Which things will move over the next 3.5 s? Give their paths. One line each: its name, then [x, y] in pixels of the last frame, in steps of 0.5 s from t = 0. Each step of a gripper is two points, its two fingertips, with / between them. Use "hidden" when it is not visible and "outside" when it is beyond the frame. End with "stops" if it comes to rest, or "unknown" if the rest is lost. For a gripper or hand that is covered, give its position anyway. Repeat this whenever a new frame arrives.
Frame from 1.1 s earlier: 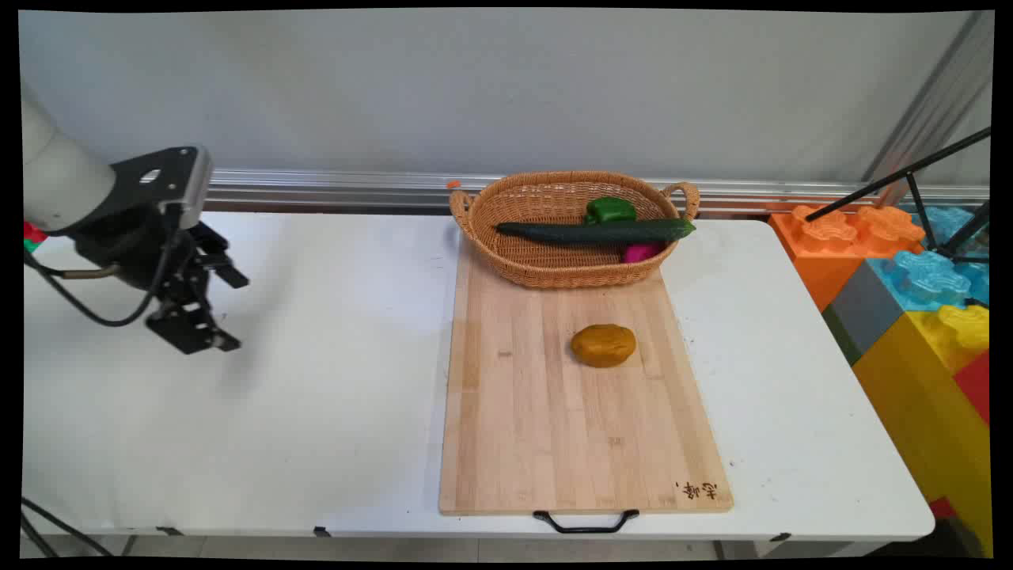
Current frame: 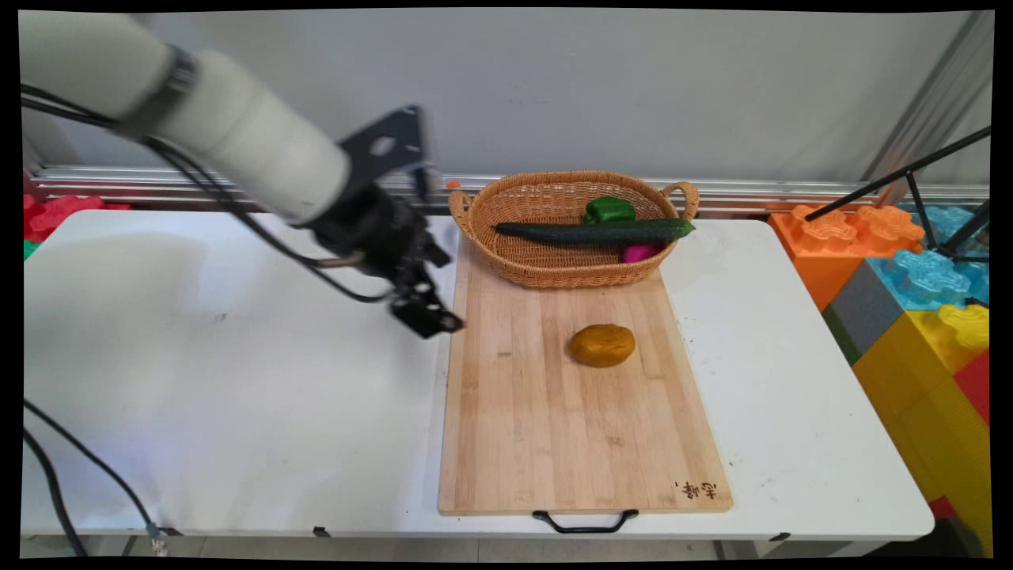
yellow-brown potato: [603, 345] [603, 345] [603, 345] [603, 345] [607, 331] [613, 288] [581, 254] [552, 223]
black robot gripper: [461, 326]/[448, 261] [544, 346]/[530, 280] [588, 365]/[576, 300] [614, 374]/[603, 318] [619, 351]/[611, 315] [628, 304]/[619, 269] [596, 265]/[586, 236] [567, 228]/[556, 206]

